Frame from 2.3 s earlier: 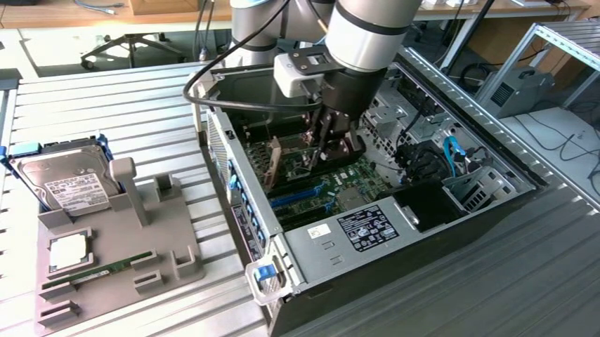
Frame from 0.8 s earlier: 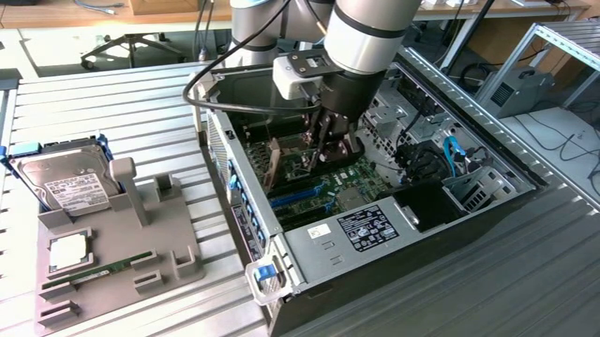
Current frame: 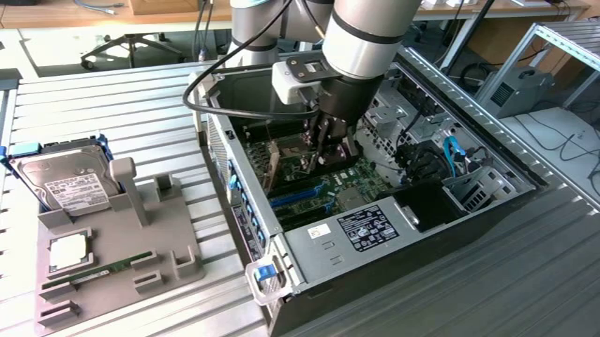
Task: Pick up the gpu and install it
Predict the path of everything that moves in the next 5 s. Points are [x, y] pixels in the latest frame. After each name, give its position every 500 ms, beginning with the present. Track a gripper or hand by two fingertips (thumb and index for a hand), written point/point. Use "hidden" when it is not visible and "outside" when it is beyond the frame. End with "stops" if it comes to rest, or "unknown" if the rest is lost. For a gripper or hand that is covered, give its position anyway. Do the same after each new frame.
black graphics card with metal bracket: [312, 168] [311, 170] [309, 171] [308, 172] [306, 173] [304, 174] stops
gripper: [313, 157]/[318, 166] [312, 159]/[317, 168] [311, 160]/[316, 169] [309, 162]/[314, 171] [308, 163]/[312, 172] [306, 164]/[311, 173] [304, 166]/[308, 175] [302, 166]/[306, 175] [301, 167]/[305, 175] [300, 166]/[304, 175] [301, 171]/[306, 179]

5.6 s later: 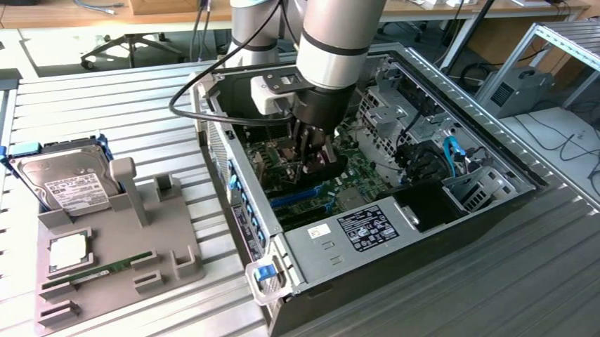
human hand: outside outside outside outside outside [588, 302]/[592, 232] [589, 306]/[592, 243] [591, 313]/[592, 260] [593, 319]/[592, 277] [595, 326]/[592, 295] [596, 330]/[592, 305]
gripper: [299, 168]/[304, 176] [298, 170]/[303, 178] [298, 173]/[302, 180] [297, 174]/[302, 182] [297, 176]/[301, 184] [295, 178]/[300, 186] [293, 181]/[297, 189] [291, 183]/[295, 191] stops

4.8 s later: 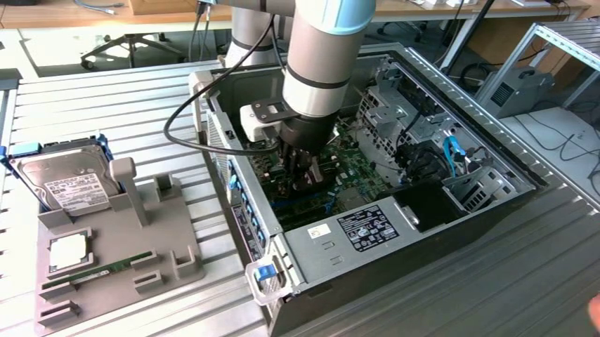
gripper: [289, 185]/[294, 193] [289, 183]/[295, 195] [288, 182]/[295, 196] [288, 181]/[295, 195] [287, 172]/[295, 186] [287, 168]/[294, 181] [286, 160]/[294, 173] [289, 164]/[292, 168] [301, 163]/[301, 163] [307, 161]/[308, 162] [308, 161]/[308, 162]

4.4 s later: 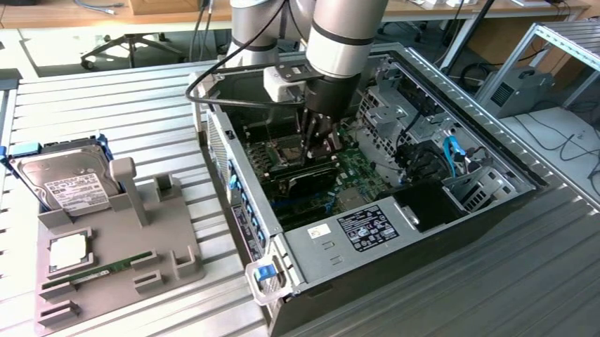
gripper: [307, 162]/[307, 162] [308, 161]/[308, 162] [308, 161]/[308, 162] [309, 165]/[309, 166] [302, 169]/[302, 170] [288, 174]/[288, 175] [284, 176]/[284, 177] stops

